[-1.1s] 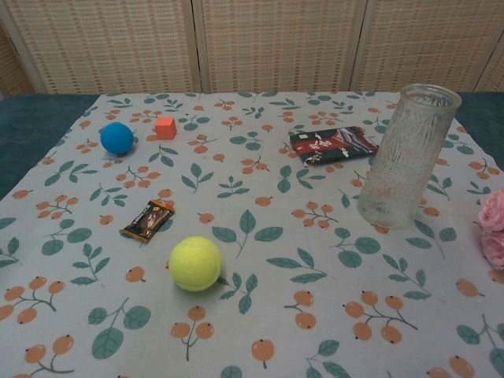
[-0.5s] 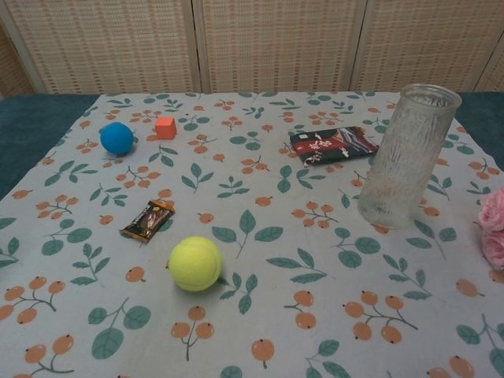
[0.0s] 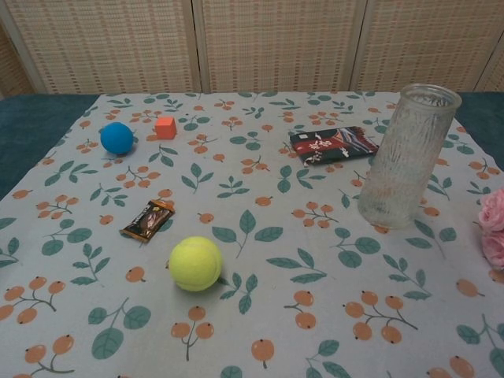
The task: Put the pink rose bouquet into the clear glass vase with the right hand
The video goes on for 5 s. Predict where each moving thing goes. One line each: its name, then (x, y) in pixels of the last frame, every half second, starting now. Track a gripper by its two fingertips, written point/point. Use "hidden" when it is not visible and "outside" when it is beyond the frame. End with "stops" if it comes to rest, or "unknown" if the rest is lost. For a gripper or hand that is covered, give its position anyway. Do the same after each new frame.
pink rose bouquet: (493, 228) (493, 228) (490, 221) (488, 173) (498, 82) (483, 38) (465, 6) (458, 12) (429, 14) (429, 23) (440, 36)

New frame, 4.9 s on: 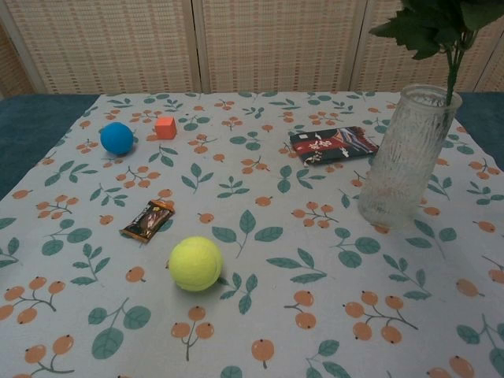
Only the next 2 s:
pink rose bouquet: (441, 33) (435, 47) (435, 55) (453, 68) (463, 69)
black robot gripper: outside (452, 49)/(449, 39) (468, 54)/(458, 38) outside outside

